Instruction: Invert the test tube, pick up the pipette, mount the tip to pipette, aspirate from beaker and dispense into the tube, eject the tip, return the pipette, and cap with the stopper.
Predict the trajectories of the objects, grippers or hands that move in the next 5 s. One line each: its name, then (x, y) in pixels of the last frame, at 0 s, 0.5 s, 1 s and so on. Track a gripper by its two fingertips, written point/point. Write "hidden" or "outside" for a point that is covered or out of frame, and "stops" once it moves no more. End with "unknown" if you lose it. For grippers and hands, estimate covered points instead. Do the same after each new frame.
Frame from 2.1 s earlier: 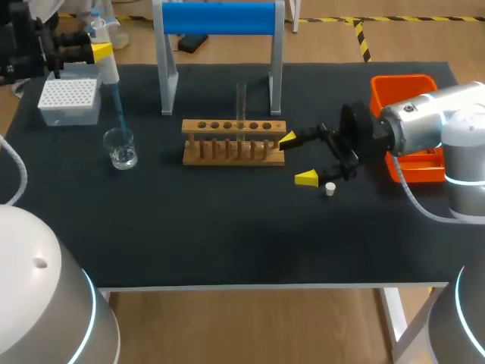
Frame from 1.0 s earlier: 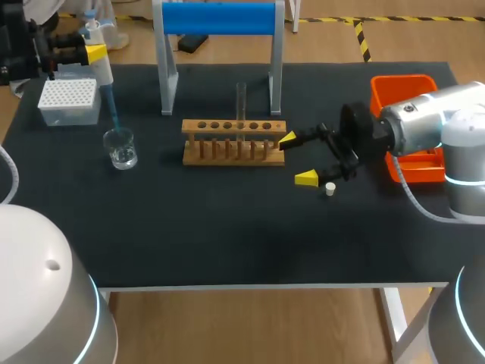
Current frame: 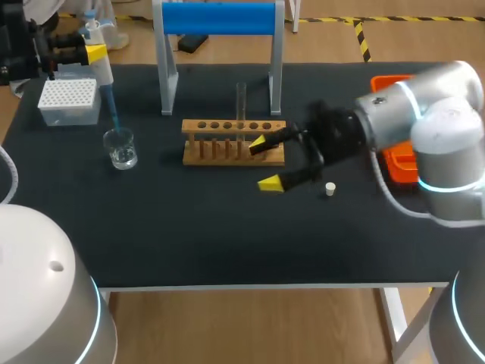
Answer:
white pipette with blue tip: (102, 61) (102, 61) (102, 61) (102, 61) (102, 61) (102, 61) (102, 61) (102, 62) (102, 65) (102, 72) (104, 81)
robot's left gripper: (103, 39)/(106, 46) (103, 39)/(106, 46) (103, 39)/(106, 46) (103, 39)/(106, 46) (103, 39)/(106, 46) (103, 39)/(106, 46) (103, 39)/(106, 46) (103, 39)/(106, 47) (102, 43)/(105, 50) (102, 52)/(105, 59) (107, 61)/(110, 68)
robot's right gripper: (256, 186)/(246, 155) (219, 196)/(219, 162) (204, 196)/(210, 164) (192, 196)/(202, 164) (186, 193)/(197, 161) stops

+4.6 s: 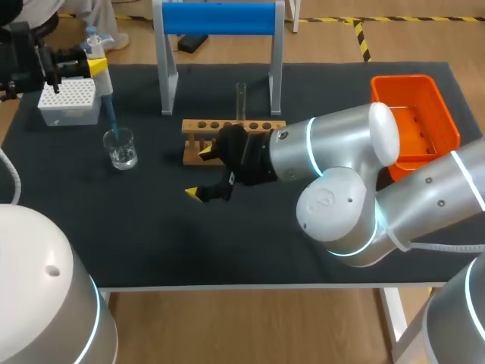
white pipette with blue tip: (102, 74) (105, 84) (105, 92) stops
robot's left gripper: (103, 53)/(106, 60) (108, 63)/(111, 70) (107, 71)/(110, 78) stops
robot's right gripper: (186, 192)/(197, 160) (186, 192)/(197, 160) (186, 192)/(197, 160) (186, 192)/(197, 160) (186, 192)/(197, 160) (186, 192)/(197, 160) (185, 191)/(197, 159) (190, 190)/(202, 156) (191, 158)/(200, 123) (206, 103)/(211, 67) (194, 70)/(192, 38)

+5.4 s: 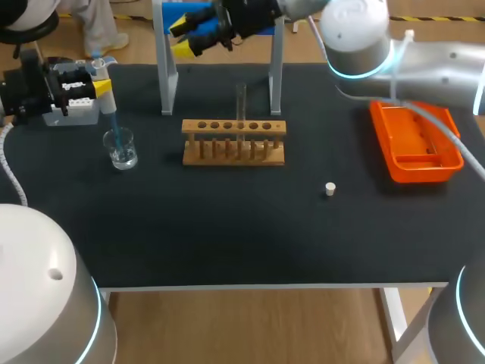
robot's right gripper: (170, 52)/(168, 36) (142, 40)/(142, 40) (118, 45)/(118, 45) (103, 51)/(103, 51) (97, 52)/(97, 52) (92, 53)/(92, 53) (93, 56)/(93, 56) (90, 49)/(90, 49) (89, 51)/(89, 51) (90, 53)/(90, 53) (93, 60)/(93, 60)

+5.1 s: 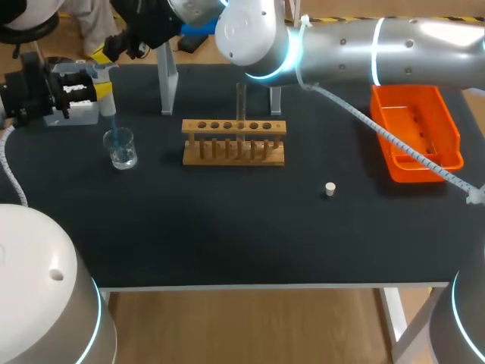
robot's right gripper: (94, 62)/(94, 62) (92, 50)/(93, 47) (147, 58)/(148, 36) (226, 72)/(223, 44) (275, 85)/(268, 57) (277, 110)/(268, 81) (269, 119)/(262, 91) (258, 123)/(251, 95) (249, 120)/(242, 92) (240, 121)/(233, 93) (234, 121)/(229, 94)

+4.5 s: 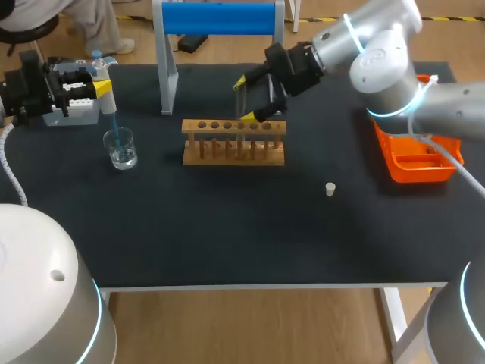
white pipette with blue tip: (105, 95) (105, 95) (105, 95) (105, 95) (105, 93) (106, 85) (109, 69) (129, 40) (180, 12) (206, 7) (224, 4)
robot's left gripper: (107, 74)/(110, 81) (107, 74)/(110, 81) (107, 74)/(110, 81) (107, 74)/(110, 81) (107, 74)/(110, 81) (106, 63)/(110, 71) (110, 51)/(114, 59) (133, 11)/(136, 20) outside outside outside

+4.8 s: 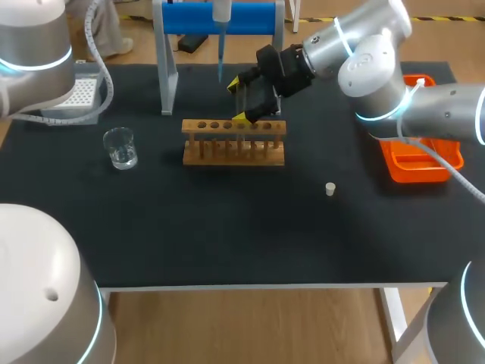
white pipette with blue tip: (222, 5) (228, 3) (233, 2) (237, 3) (239, 5) (240, 11) (239, 8) (241, 9) (244, 12) (243, 14) (242, 16)

